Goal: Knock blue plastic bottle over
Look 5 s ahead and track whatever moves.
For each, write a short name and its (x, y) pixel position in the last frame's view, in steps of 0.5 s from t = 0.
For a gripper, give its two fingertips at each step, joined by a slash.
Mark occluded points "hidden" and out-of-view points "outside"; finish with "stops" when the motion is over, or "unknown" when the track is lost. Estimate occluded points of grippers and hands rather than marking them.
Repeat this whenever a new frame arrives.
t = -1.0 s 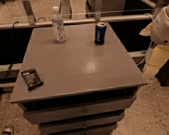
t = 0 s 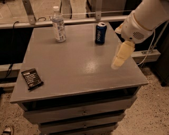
clear plastic water bottle: (59, 26) (59, 26) (59, 26) (59, 26) (59, 26) (59, 26) (58, 26) (58, 26) (57, 26) (56, 25) (57, 21)
robot gripper with yellow fingers: (114, 67)/(115, 31) (92, 56)/(94, 26) (81, 50)/(85, 23) (72, 49)/(77, 23) (63, 47)/(68, 23) (58, 45)/(63, 23) (54, 42)/(59, 23) (50, 38)/(55, 23) (46, 35)/(51, 22) (50, 29)/(53, 24) (52, 26)/(55, 21)

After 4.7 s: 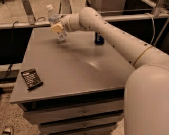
clear plastic water bottle: (57, 25) (57, 20) (58, 15) (61, 24) (65, 37) (67, 44) (66, 49) (64, 52) (62, 55) stops
robot gripper with yellow fingers: (52, 28)/(55, 23) (53, 25)/(56, 20) (54, 21)/(57, 16) (58, 31)/(61, 25) (64, 43)/(65, 36) (66, 50)/(67, 42) (66, 55)/(67, 47) (65, 59)/(65, 48) (65, 64)/(63, 44) (70, 60)/(68, 38) (81, 50)/(81, 24)

